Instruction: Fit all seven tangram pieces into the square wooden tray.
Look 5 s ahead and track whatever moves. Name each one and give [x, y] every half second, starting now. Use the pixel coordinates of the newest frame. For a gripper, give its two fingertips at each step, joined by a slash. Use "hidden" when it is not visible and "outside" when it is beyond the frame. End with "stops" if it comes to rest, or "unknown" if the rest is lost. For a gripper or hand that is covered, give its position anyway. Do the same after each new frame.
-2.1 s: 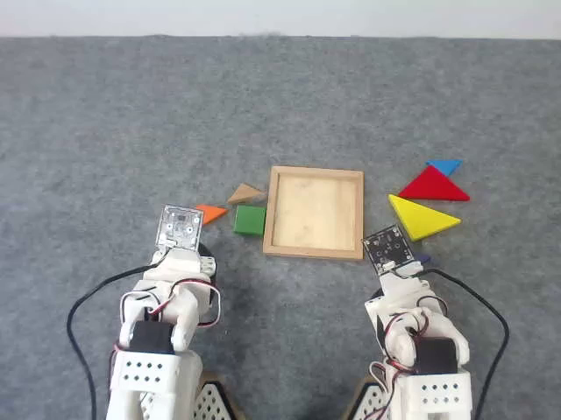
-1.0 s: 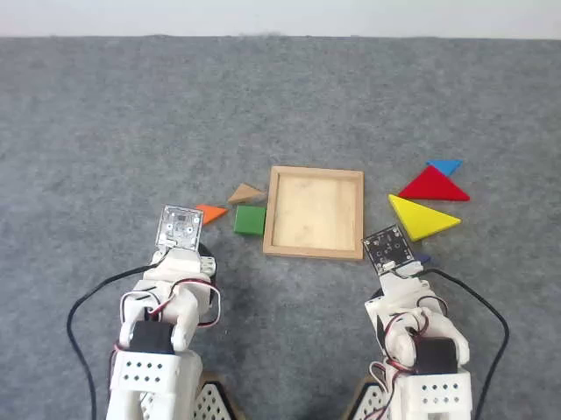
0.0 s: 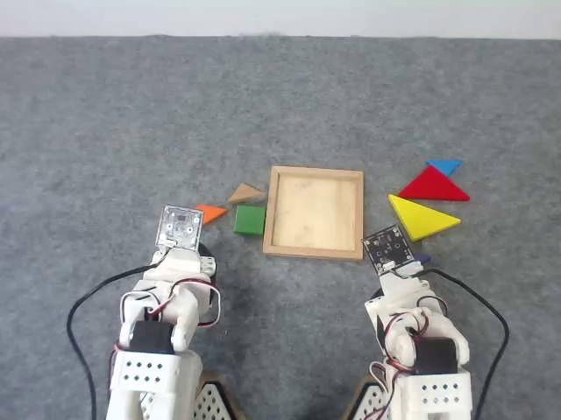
right gripper: [386, 282]/[394, 278] [386, 282]/[394, 278] [386, 282]/[394, 278] [386, 282]/[394, 278] [386, 282]/[394, 278] [386, 282]/[394, 278] [388, 280]/[397, 277] [401, 266]/[410, 262] [424, 234]/[435, 228] [426, 227]/[438, 212] [415, 235]/[430, 208]

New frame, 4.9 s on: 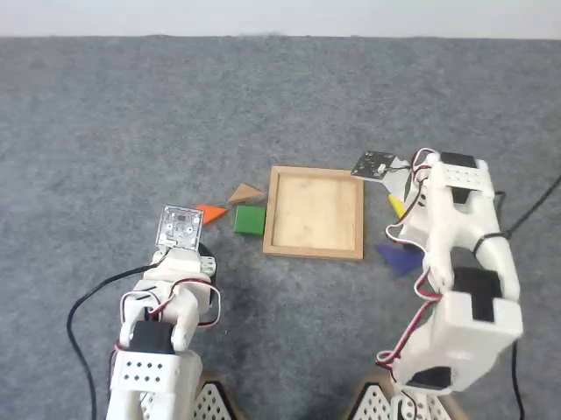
large yellow triangle: [421, 218] [421, 218] [422, 218] [417, 215] [412, 207] hidden [302, 184] [301, 187] stops
right gripper: [415, 234]/[430, 208] [414, 238]/[430, 209] [417, 232]/[430, 211] [414, 222]/[423, 210] [382, 196]/[390, 186] [334, 183]/[342, 174] [300, 189]/[308, 180] [299, 192]/[307, 183] [299, 197]/[310, 180] [303, 180]/[315, 165] [288, 179]/[301, 168]

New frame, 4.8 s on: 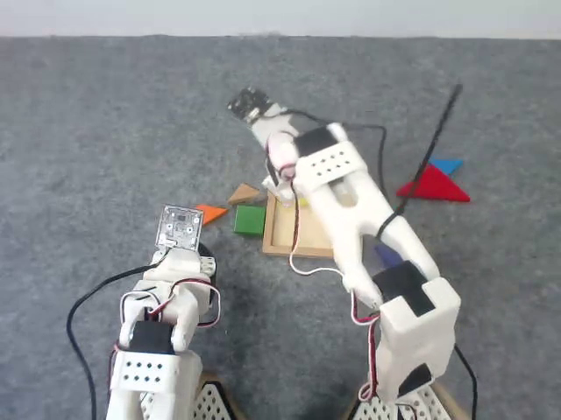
large yellow triangle: [297, 186] hidden hidden hidden hidden hidden [320, 187] stops
right gripper: [290, 178]/[303, 166] [285, 180]/[297, 170] [280, 183]/[291, 173] [279, 186]/[289, 177] [291, 190]/[302, 181] [303, 194]/[314, 185] [326, 184]/[336, 176] [400, 194]/[410, 185] [421, 195]/[432, 180] [432, 192]/[443, 172] [430, 195]/[441, 174]

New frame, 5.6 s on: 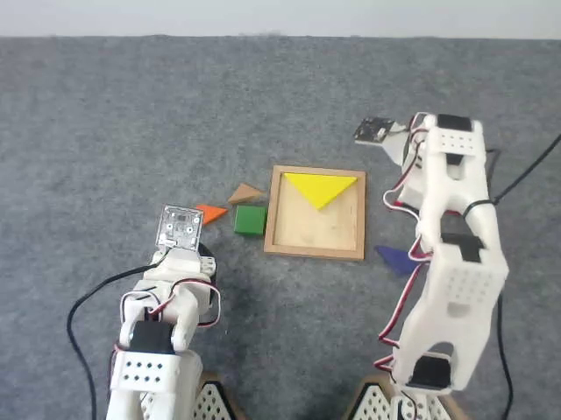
large red triangle: [431, 198] hidden [426, 219] [424, 222] [422, 225] stops
right gripper: [423, 200]/[434, 180] [408, 220]/[419, 201] [418, 224]/[426, 205] [416, 216]/[429, 199] [414, 208]/[431, 192] [424, 198]/[445, 190] [420, 212]/[445, 205] [413, 223]/[439, 214] [411, 226]/[438, 215] [410, 229]/[437, 217] [413, 230]/[434, 220]

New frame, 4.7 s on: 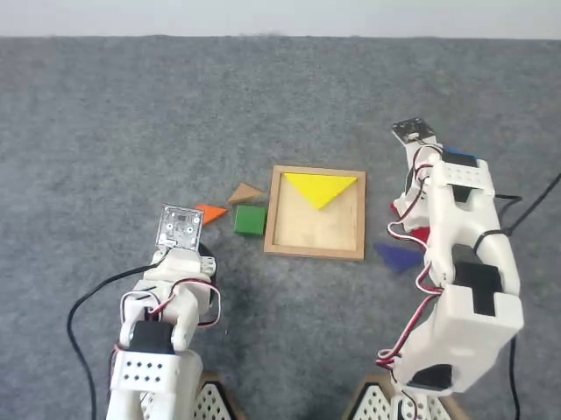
large red triangle: [420, 227] [423, 228] [421, 228] [409, 214] [331, 216] [295, 216] [290, 213] [287, 213] [296, 210] [314, 205] [312, 203]
right gripper: [410, 229]/[437, 217] [415, 230]/[432, 222] [415, 228]/[426, 224] [403, 213]/[415, 212] [324, 215]/[336, 213] [288, 214]/[300, 213] [282, 211]/[293, 211] [278, 212]/[289, 210] [287, 208]/[300, 207] [304, 203]/[317, 202] [304, 201]/[317, 202]

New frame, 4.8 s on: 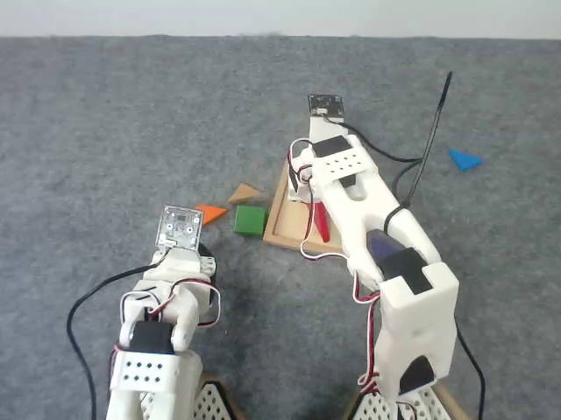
large red triangle: [320, 206] [301, 199] [293, 203] stops
left gripper: [192, 255]/[201, 257] [192, 255]/[201, 257] [192, 255]/[201, 257] [192, 255]/[201, 257] [192, 255]/[201, 257] [192, 255]/[201, 257] [192, 255]/[201, 257] [192, 255]/[201, 257] [198, 256]/[207, 258] [212, 259]/[221, 263] [162, 255]/[170, 260]
right gripper: [311, 204]/[324, 203] [294, 198]/[306, 199] [286, 200]/[298, 203] [287, 198]/[302, 199] [289, 195]/[306, 196] [307, 203]/[324, 203] [335, 218]/[352, 217] [364, 233]/[380, 231] [387, 241]/[402, 239] [421, 276]/[435, 275] [428, 287]/[442, 286]

